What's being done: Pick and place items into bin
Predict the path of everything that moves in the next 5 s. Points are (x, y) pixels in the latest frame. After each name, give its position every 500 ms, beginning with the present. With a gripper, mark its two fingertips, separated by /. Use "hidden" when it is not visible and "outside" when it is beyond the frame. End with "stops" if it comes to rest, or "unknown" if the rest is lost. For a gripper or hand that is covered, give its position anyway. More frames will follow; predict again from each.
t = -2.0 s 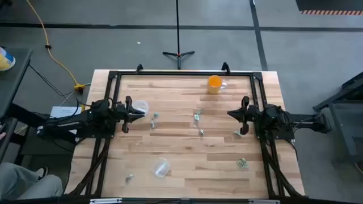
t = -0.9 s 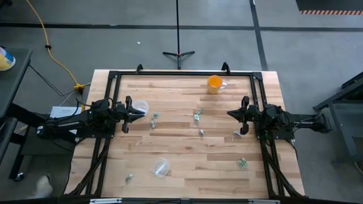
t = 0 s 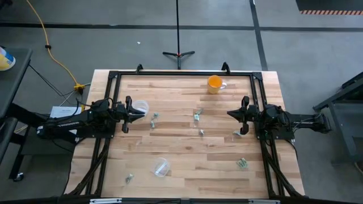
robot's right gripper: (227, 113)/(227, 113) (227, 113)/(227, 113) (227, 113)/(227, 113) (227, 113)/(227, 113) (228, 111)/(228, 111) (225, 107)/(227, 102) (216, 121)/(217, 113) (232, 135)/(235, 130) (235, 132)/(237, 126) (236, 134)/(237, 128) (236, 135)/(238, 131)

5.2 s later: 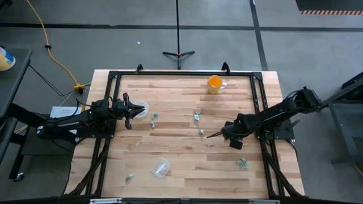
green-tipped metal bolt: hidden hidden (194, 125) (176, 110) (170, 107) (169, 106) (169, 105) (169, 105) (166, 105) (151, 105) hidden
robot's left gripper: (144, 107)/(145, 110) (144, 107)/(145, 110) (144, 106)/(144, 109) (147, 105)/(147, 116) (155, 103)/(154, 115) (172, 103)/(171, 114) (173, 104)/(172, 115) (173, 104)/(173, 109) (171, 104)/(171, 106) (151, 105)/(152, 106) (139, 108)/(140, 110)
robot's right gripper: (236, 134)/(237, 132) (226, 133)/(226, 133) (188, 117)/(188, 117) (174, 110)/(174, 110) (167, 107)/(167, 107) (167, 107)/(167, 107) (167, 106)/(167, 106) (167, 107)/(167, 107) (167, 108)/(168, 104) (171, 109)/(173, 100) (172, 108)/(175, 99)

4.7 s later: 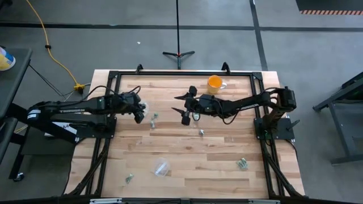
green-tipped metal bolt: (143, 107) hidden hidden hidden hidden hidden hidden hidden hidden (138, 112) (138, 112)
robot's left gripper: (144, 106)/(145, 107) (139, 108)/(142, 110) (152, 106)/(154, 112) (157, 112)/(159, 117) (158, 112)/(159, 118) (161, 111)/(161, 117) (158, 107)/(159, 118) (156, 109)/(157, 119) (157, 113)/(157, 118) (160, 110)/(160, 111) (146, 102)/(146, 104)

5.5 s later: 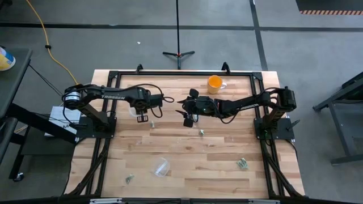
green-tipped metal bolt: (153, 124) (153, 124) hidden hidden hidden hidden hidden hidden hidden (139, 113) (139, 113)
robot's left gripper: (141, 104)/(142, 109) (147, 103)/(148, 113) (156, 113)/(155, 121) (155, 123)/(153, 130) (155, 123)/(152, 130) (155, 125)/(154, 127) (155, 113)/(155, 113) (142, 106)/(142, 107) (140, 100)/(142, 109) (160, 105)/(160, 114) (159, 106)/(159, 114)
robot's right gripper: (176, 110)/(177, 103) (176, 110)/(177, 103) (176, 108)/(178, 101) (176, 109)/(178, 102) (176, 109)/(178, 102) (176, 109)/(178, 102) (176, 109)/(178, 102) (176, 109)/(178, 102) (177, 108)/(179, 101) (190, 114)/(191, 107) (196, 125)/(195, 119)

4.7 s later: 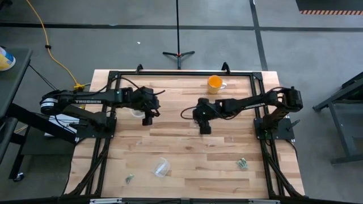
robot's left gripper: (160, 106)/(160, 114) (159, 106)/(159, 114) (158, 107)/(158, 114) (158, 107)/(157, 115) (157, 107)/(157, 115) (158, 107)/(157, 115) (167, 108)/(165, 116) (170, 108)/(168, 114) (170, 111)/(169, 112) (158, 106)/(158, 107) (137, 108)/(137, 109)
robot's right gripper: (195, 122)/(195, 116) (197, 120)/(196, 114) (197, 122)/(196, 116) (195, 120)/(195, 116) (195, 118)/(195, 117) (173, 119)/(173, 119) (170, 116)/(170, 116) (170, 115)/(170, 115) (170, 114)/(170, 113) (172, 118)/(172, 108) (173, 117)/(172, 106)

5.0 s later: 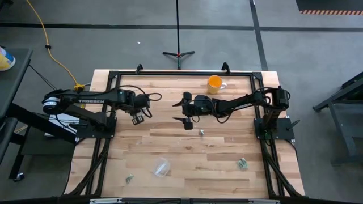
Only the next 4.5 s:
green-tipped metal bolt: hidden hidden hidden (199, 112) (199, 112) hidden hidden (176, 119) (176, 116) (176, 116)
robot's left gripper: (137, 108)/(137, 109) (140, 104)/(143, 111) (160, 104)/(160, 115) (158, 105)/(158, 115) (158, 105)/(158, 115) (158, 105)/(158, 116) (165, 108)/(163, 119) (175, 111)/(172, 121) (177, 112)/(175, 118) (175, 115)/(175, 116)
robot's right gripper: (173, 117)/(172, 106) (176, 115)/(176, 104) (200, 115)/(201, 105) (202, 116)/(202, 108) (202, 115)/(203, 111) (203, 114)/(203, 113) (185, 117)/(185, 117) (177, 119)/(177, 119) (177, 116)/(177, 116) (178, 118)/(178, 116)

